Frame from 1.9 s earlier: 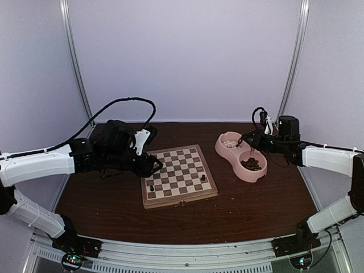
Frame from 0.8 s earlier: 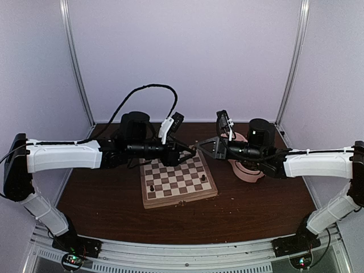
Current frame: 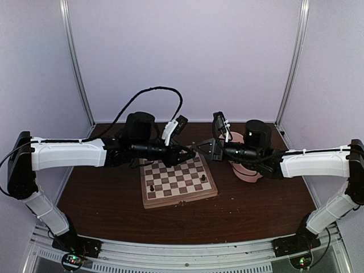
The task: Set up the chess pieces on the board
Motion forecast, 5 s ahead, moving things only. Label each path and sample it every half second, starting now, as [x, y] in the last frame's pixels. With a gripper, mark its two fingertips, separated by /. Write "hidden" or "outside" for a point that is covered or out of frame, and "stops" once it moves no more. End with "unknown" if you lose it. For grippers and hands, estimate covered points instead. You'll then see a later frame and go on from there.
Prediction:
dark chess pawn: [192, 150] [190, 152] [188, 157] [188, 160] [189, 161] [190, 161] [190, 160] [188, 162] [187, 165] [186, 166] [172, 167]
dark chess piece: [194, 146] [192, 148] [190, 153] [190, 156] [191, 157] [193, 157] [193, 157] [191, 159] [190, 161] [190, 159] [200, 159]
robot's left gripper: [192, 153]/[194, 155] [190, 156]/[192, 158] [190, 160]/[192, 162] [189, 162]/[191, 164] [187, 165]/[189, 167] [182, 167]/[186, 172] [181, 168]/[186, 174] [183, 167]/[188, 173] [184, 167]/[187, 170] [185, 169]/[185, 169] [172, 172]/[172, 173]
robot's right gripper: [192, 147]/[194, 147] [191, 147]/[194, 147] [188, 152]/[191, 151] [189, 153]/[190, 153] [190, 157]/[192, 157] [190, 156]/[191, 156] [196, 152]/[197, 152] [193, 154]/[194, 154] [192, 158]/[193, 158] [191, 155]/[192, 155] [201, 158]/[203, 158]

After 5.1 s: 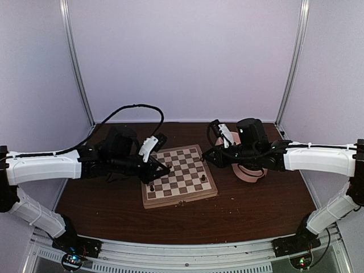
dark chess pawn: [169, 167] [159, 165] [154, 162] [156, 165] [157, 167] [154, 165] [151, 164] [151, 164] [152, 165] [158, 169] [167, 175]
dark chess piece: [202, 159] [215, 151] [224, 152] [224, 172] [211, 187] [206, 185] [206, 184] [206, 184] [206, 184] [206, 184] hidden
robot's left gripper: [167, 171]/[168, 171] [154, 169]/[155, 169] [151, 164]/[152, 165] [155, 169]/[156, 170] [156, 170]/[157, 171] [153, 168]/[154, 169] [151, 167]/[152, 168] [150, 168]/[152, 168] [151, 169]/[152, 169] [153, 171]/[154, 172] [164, 178]/[165, 178]
robot's right gripper: [203, 156]/[205, 155] [215, 145]/[217, 144] [228, 147]/[231, 146] [225, 172]/[227, 171] [208, 187]/[210, 185] [203, 184]/[205, 182] [206, 182]/[208, 181] [206, 183]/[208, 181] [205, 184]/[207, 182] [204, 181]/[212, 173] [199, 171]/[207, 162]

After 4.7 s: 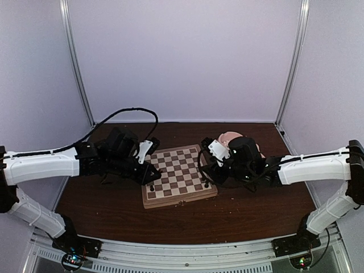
dark chess pawn: [160, 172] [172, 179] [180, 181] [174, 176] [163, 178] [161, 179] stops
robot's left gripper: [158, 176]/[159, 176] [170, 182]/[171, 183] [180, 184]/[181, 184] [172, 176]/[174, 177] [160, 178]/[162, 180] [161, 175]/[167, 180] [155, 174]/[163, 179] [159, 168]/[166, 172] [158, 174]/[164, 177] [158, 176]/[162, 178] [159, 179]/[161, 179]
robot's right gripper: [202, 169]/[210, 160] [195, 184]/[203, 172] [187, 192]/[192, 177] [192, 186]/[198, 173] [199, 178]/[206, 165] [200, 175]/[208, 163] stops

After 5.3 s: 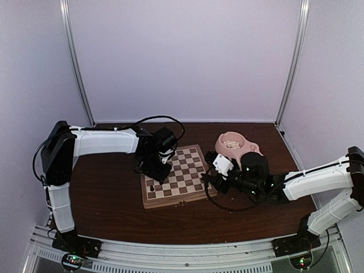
dark chess pawn: [161, 181] [184, 181] [190, 180] [196, 179] stops
robot's left gripper: [161, 180]/[162, 180] [183, 179]/[184, 179] [195, 177]/[196, 178] [196, 177]/[198, 178] [195, 177]/[200, 180] [196, 178]/[199, 179] [195, 177]/[201, 181] [189, 161]/[200, 167] [175, 150]/[187, 157] [173, 145]/[186, 152] [168, 137]/[186, 147]
robot's right gripper: [202, 175]/[210, 163] [210, 171]/[219, 160] [217, 163]/[228, 154] [218, 162]/[229, 153] [218, 162]/[229, 153] [219, 162]/[229, 153] [219, 163]/[229, 154] [221, 160]/[233, 152] [224, 157]/[239, 150] stops

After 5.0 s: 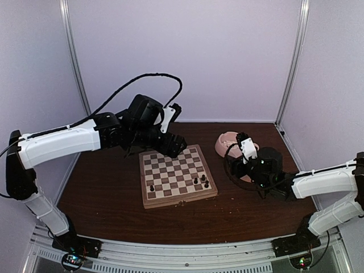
robot's left gripper: [167, 137]/[186, 146] [160, 132]/[182, 142] [153, 129]/[175, 136] [154, 128]/[175, 135] [146, 128]/[167, 137] [138, 132]/[159, 140] [136, 135]/[157, 143] [135, 136]/[156, 145] stops
robot's right gripper: [226, 156]/[241, 149] [226, 153]/[248, 146] [226, 154]/[248, 147] [234, 151]/[254, 145] [248, 147]/[266, 144] [251, 146]/[262, 145] [251, 149]/[259, 149] [250, 156]/[258, 157] stops

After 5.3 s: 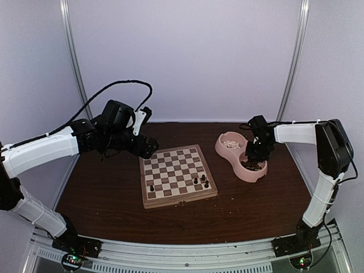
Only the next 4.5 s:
tall brown chess piece: [250, 164] [250, 164] [250, 164] [249, 163] [250, 161] [250, 158] [249, 155] [236, 153] [217, 155] [202, 157]
small brown chess piece: [247, 163] [247, 163] [247, 163] [246, 162] [248, 159] [249, 154] [247, 151] [232, 148] [210, 150] [195, 152]
robot's left gripper: [138, 138]/[158, 147] [138, 140]/[158, 149] [138, 140]/[157, 151] [138, 141]/[157, 151] [138, 141]/[158, 151] [139, 144]/[158, 153] [155, 145]/[171, 153] [164, 145]/[177, 154] [175, 149]/[182, 167] [180, 141]/[184, 159]
robot's right gripper: [250, 157]/[255, 159] [248, 160]/[252, 161] [248, 159]/[251, 160] [244, 159]/[247, 160] [248, 154]/[251, 154] [249, 148]/[251, 148] [246, 146]/[248, 146] [233, 143]/[235, 143] [212, 142]/[213, 142] [195, 146]/[195, 146]

